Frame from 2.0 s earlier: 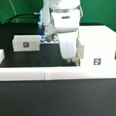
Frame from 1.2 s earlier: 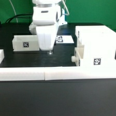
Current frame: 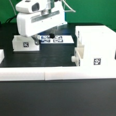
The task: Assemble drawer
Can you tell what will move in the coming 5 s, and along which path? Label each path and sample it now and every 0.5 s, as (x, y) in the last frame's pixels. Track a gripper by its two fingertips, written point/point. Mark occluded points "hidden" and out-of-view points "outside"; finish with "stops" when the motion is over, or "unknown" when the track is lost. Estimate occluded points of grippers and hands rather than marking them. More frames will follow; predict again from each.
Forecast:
white drawer with knob: (26, 43) (26, 43) (26, 43) (26, 43) (26, 43) (26, 43) (27, 43) (30, 42) (36, 38) (41, 38) (42, 39)
gripper: (38, 43)/(51, 38) (34, 35)/(50, 33) (33, 36)/(49, 34) (30, 40)/(44, 39) (31, 44)/(45, 43) (33, 44)/(43, 43) (38, 43)/(39, 43) (40, 41)/(41, 41) (46, 38)/(47, 37) (51, 37)/(52, 37) (51, 37)/(52, 37)

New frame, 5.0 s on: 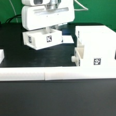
white drawer with knob: (42, 39) (48, 41) (52, 43) (55, 44) (58, 45) (61, 46) (65, 47) (67, 48) (69, 48) (72, 48) (73, 48)
gripper: (51, 37)/(52, 37) (52, 39)/(53, 39) (51, 40)/(52, 40) (50, 42)/(50, 42) (50, 43)/(50, 42) (54, 45)/(54, 45) (56, 45)/(56, 45) (59, 45)/(59, 45) (60, 45)/(60, 45) (63, 46)/(62, 45) (63, 46)/(63, 45)

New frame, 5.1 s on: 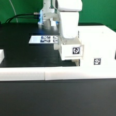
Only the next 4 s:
white drawer with knob: (74, 48) (77, 47) (77, 47) (77, 47) (77, 47) (77, 47) (77, 47) (79, 47) (82, 47)
gripper: (63, 46)/(63, 45) (66, 45)/(66, 45) (67, 39)/(64, 34) (58, 34)/(56, 29) (49, 38)/(47, 32) (46, 38)/(45, 32) (44, 41)/(43, 35) (51, 45)/(52, 37) (62, 46)/(62, 37)

